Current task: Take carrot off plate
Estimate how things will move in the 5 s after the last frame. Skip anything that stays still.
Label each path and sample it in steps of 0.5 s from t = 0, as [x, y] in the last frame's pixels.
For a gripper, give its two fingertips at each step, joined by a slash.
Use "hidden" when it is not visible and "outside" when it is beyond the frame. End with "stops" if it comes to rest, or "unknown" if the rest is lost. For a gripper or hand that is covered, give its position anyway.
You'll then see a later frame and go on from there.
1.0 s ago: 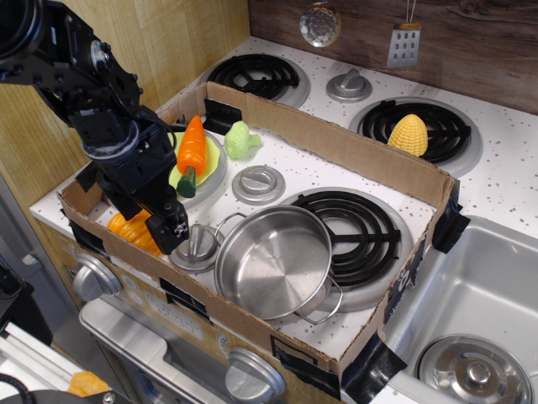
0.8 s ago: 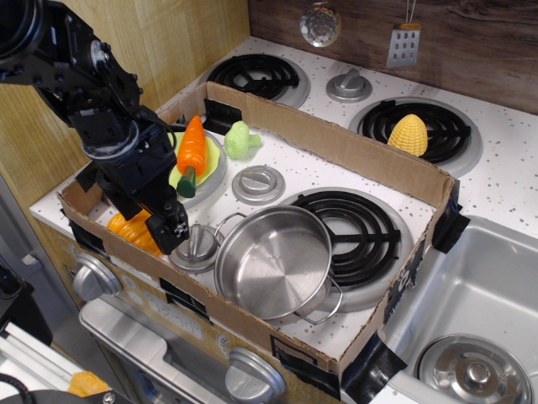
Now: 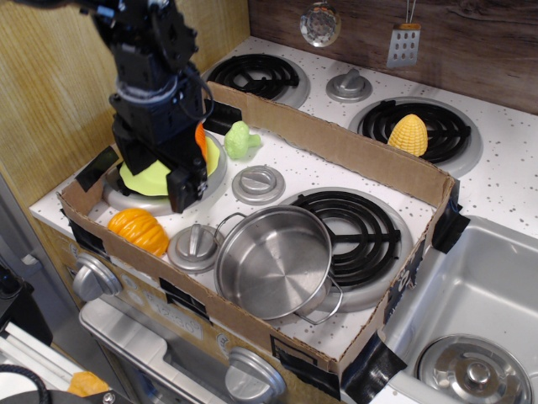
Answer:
orange toy carrot with green stem: [192, 157] [192, 157] [192, 157] [192, 157] [192, 157] [185, 155] [172, 148] [209, 130] [264, 125] [300, 143] [321, 151]
black robot gripper: [135, 173]/[178, 211] [140, 147]/[197, 164] [147, 128]/[213, 125] [156, 148]/[218, 145] [159, 156]/[219, 152] [162, 166]/[207, 161] [153, 162]/[194, 157] [189, 141]/[232, 139] [242, 136]/[288, 135] [278, 154]/[323, 151] [299, 162]/[342, 157]

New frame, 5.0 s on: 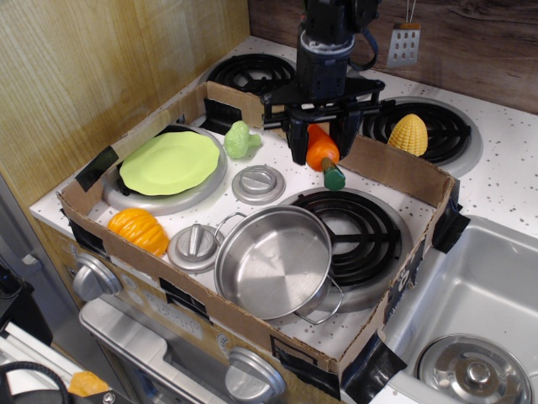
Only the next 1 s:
orange toy carrot with green stem: [321, 151] [333, 181] [345, 210]
black robot gripper: [299, 162]/[342, 157] [312, 193]/[354, 184] [324, 223]/[366, 211]

